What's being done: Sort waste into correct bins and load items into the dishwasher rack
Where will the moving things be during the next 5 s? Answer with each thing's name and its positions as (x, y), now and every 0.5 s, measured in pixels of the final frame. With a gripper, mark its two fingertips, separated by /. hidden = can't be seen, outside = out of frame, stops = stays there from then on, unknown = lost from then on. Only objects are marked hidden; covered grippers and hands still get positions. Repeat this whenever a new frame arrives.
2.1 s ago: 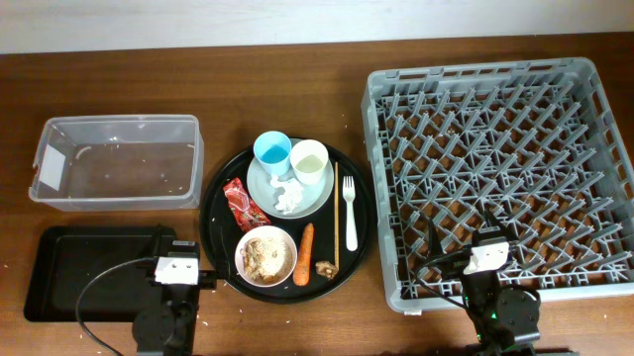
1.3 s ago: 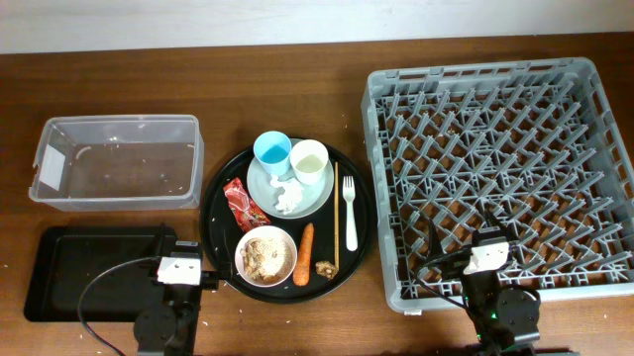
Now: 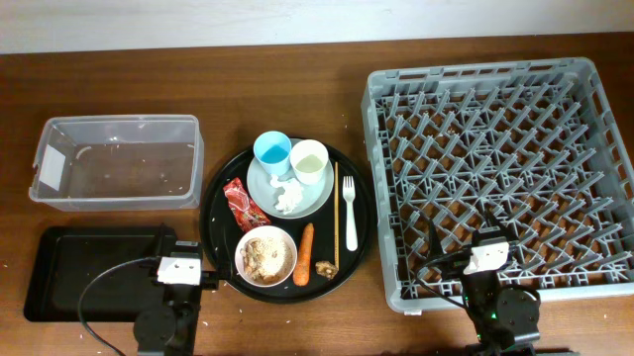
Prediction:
red wrapper: (245, 206) (245, 206) (245, 206) (245, 206) (246, 206) (242, 199) hidden hidden hidden (154, 178) (154, 178)
robot's left gripper: (165, 224)/(220, 227) (156, 221)/(219, 235) (194, 198)/(212, 192) (228, 215)/(256, 202) (230, 218)/(254, 207) (240, 211)/(240, 211) (136, 169)/(136, 169) (140, 183)/(151, 169) (260, 185)/(288, 185) (274, 193)/(294, 193) (270, 203)/(295, 204)

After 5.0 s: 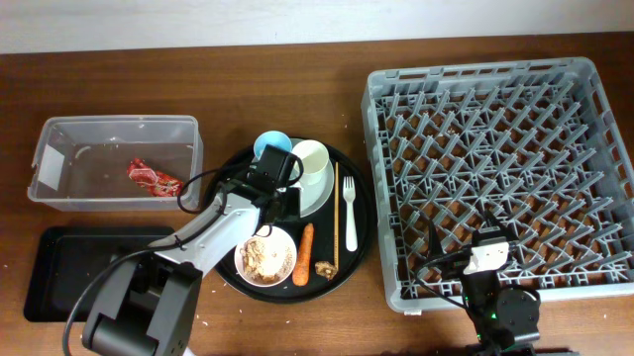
robot's left gripper: (270, 203)/(295, 204) (280, 197)/(280, 197) (154, 166)/(154, 166) (161, 163)/(187, 147) (238, 215)/(276, 209) (243, 157)/(276, 148) (235, 165)/(280, 152) (235, 178)/(253, 170) (287, 251)/(305, 251) (287, 250)/(296, 250) (291, 251)/(291, 251)

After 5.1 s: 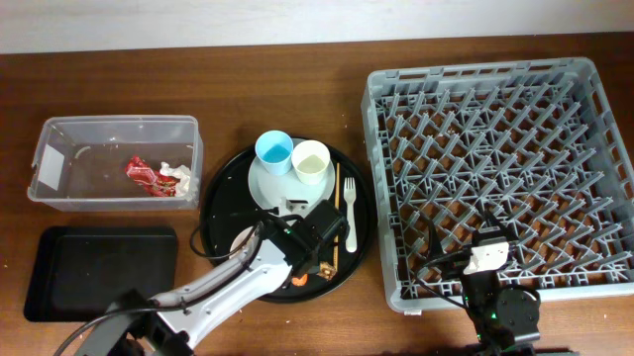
pink bowl: (262, 255) (211, 256) (161, 256) (111, 257) (122, 247) (114, 245) (104, 244) (102, 244) (137, 244) (215, 237) (244, 233)
rice and food leftovers: hidden hidden hidden (112, 270) (126, 283) stops
robot's left gripper: (289, 252)/(289, 252) (241, 225)/(241, 225) (141, 236)/(141, 236) (123, 238)/(123, 238) (126, 246)/(126, 246) (110, 249)/(110, 249) (104, 245)/(104, 245) (100, 243)/(100, 243) (117, 218)/(117, 218) (240, 232)/(240, 232) (252, 225)/(279, 227)

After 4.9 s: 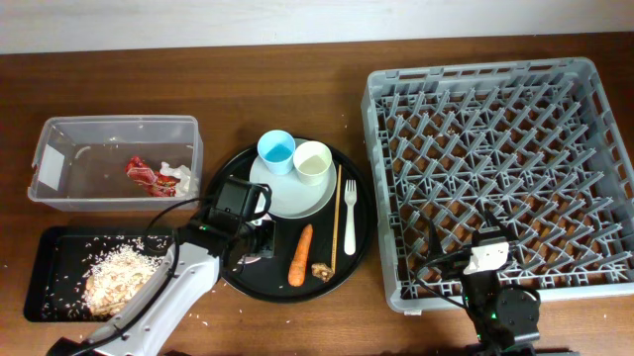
orange carrot: (300, 256) (300, 256) (300, 256) (204, 266) (107, 275) (112, 278) stops
brown food scrap: (322, 271) (322, 271) (322, 271) (322, 273) (323, 275) (323, 275) (323, 275) hidden hidden hidden (151, 308)
robot's left gripper: (255, 235)/(275, 236) (288, 247)/(322, 257) (291, 255)/(316, 259) (298, 244)/(309, 246) (106, 269)/(112, 260) (176, 225)/(203, 214) (307, 265)/(332, 275) (317, 269)/(326, 273) (306, 254)/(312, 256) (133, 256)/(137, 253) (158, 242)/(187, 220)

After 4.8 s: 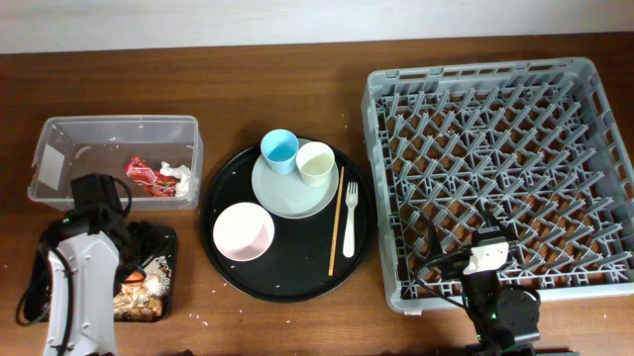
blue cup: (279, 150) (279, 150) (279, 150) (279, 150) (262, 140) (241, 127) (257, 137) (331, 183) (343, 185) (342, 172) (458, 157)
robot's left gripper: (120, 284)/(155, 251) (248, 222)/(281, 223) (260, 231)/(304, 232) (263, 222)/(307, 224) (238, 141)/(272, 134) (268, 156)/(268, 156) (262, 153)/(262, 153) (335, 179)/(335, 179) (336, 178)/(336, 178) (333, 185)/(333, 186) (289, 171)/(316, 176)
robot's right gripper: (431, 221)/(483, 211) (431, 221)/(483, 211) (431, 221)/(483, 211) (431, 221)/(483, 211) (417, 208)/(465, 185) (396, 213)/(439, 205) (381, 232)/(403, 193) (371, 225)/(374, 178) (353, 211)/(351, 186) (346, 194)/(345, 171) (478, 149)/(505, 151)

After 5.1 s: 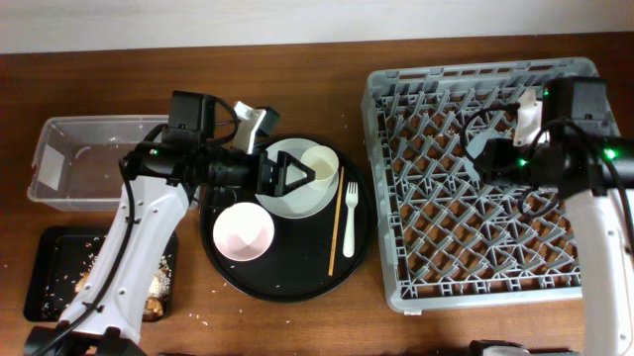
blue cup: (487, 154) (420, 168) (413, 186) (411, 189) stops
cream cup: (319, 167) (319, 167) (319, 167) (319, 167) (316, 166) (301, 159) (294, 156) (316, 165) (329, 166) (337, 160) (392, 164)
robot's left gripper: (282, 170)/(313, 175) (269, 168)/(305, 173) (269, 168)/(305, 173) (269, 168)/(305, 173) (292, 162)/(313, 159) (282, 152)/(282, 152) (276, 148)/(276, 148) (312, 157)/(312, 157) (312, 157)/(312, 157) (323, 174)/(324, 176) (273, 166)/(280, 166)
robot's right gripper: (481, 166)/(508, 169) (419, 178)/(444, 175) (411, 191)/(434, 188) (413, 175)/(465, 168) (419, 184)/(472, 177) (415, 185)/(468, 179) (357, 183)/(378, 161) (346, 184)/(350, 159) (338, 188)/(339, 174) (353, 172)/(355, 160) (399, 167)/(420, 163)

